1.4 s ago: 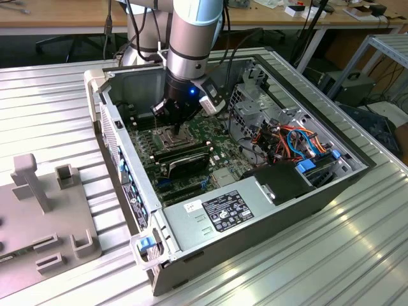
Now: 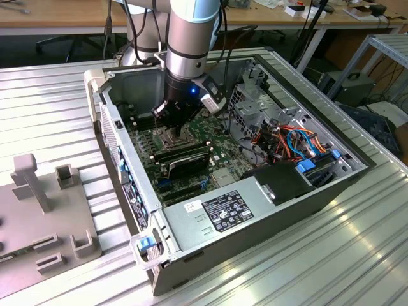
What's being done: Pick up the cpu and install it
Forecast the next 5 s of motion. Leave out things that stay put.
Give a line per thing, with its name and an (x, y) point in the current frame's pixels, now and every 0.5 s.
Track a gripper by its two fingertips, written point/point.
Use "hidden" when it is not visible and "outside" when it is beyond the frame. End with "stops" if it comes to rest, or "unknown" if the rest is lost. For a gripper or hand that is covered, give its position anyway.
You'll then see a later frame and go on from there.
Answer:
gripper: (176, 134)/(176, 134) (176, 134)/(176, 134) (176, 134)/(176, 134) (176, 134)/(176, 134) (175, 134)/(174, 134) (172, 135)/(172, 135) (169, 135)/(169, 135) (164, 137)/(164, 137) (162, 137)/(162, 137) (163, 130)/(163, 130) (164, 128)/(163, 128)

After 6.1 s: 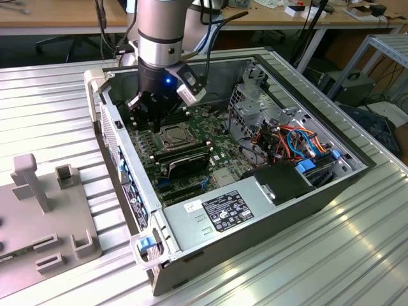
metal CPU socket lever: (156, 121) (156, 121) (156, 121) (156, 121) (156, 121) (156, 121) (156, 121) (156, 121) (156, 121) (160, 121) (165, 121)
gripper: (156, 130)/(156, 130) (155, 127)/(154, 127) (153, 124)/(153, 124) (152, 122)/(152, 122) (154, 122)/(153, 122) (154, 121)/(154, 121) (154, 119)/(154, 120) (153, 118)/(153, 118) (153, 117)/(153, 117) (157, 116)/(157, 116) (162, 115)/(161, 115)

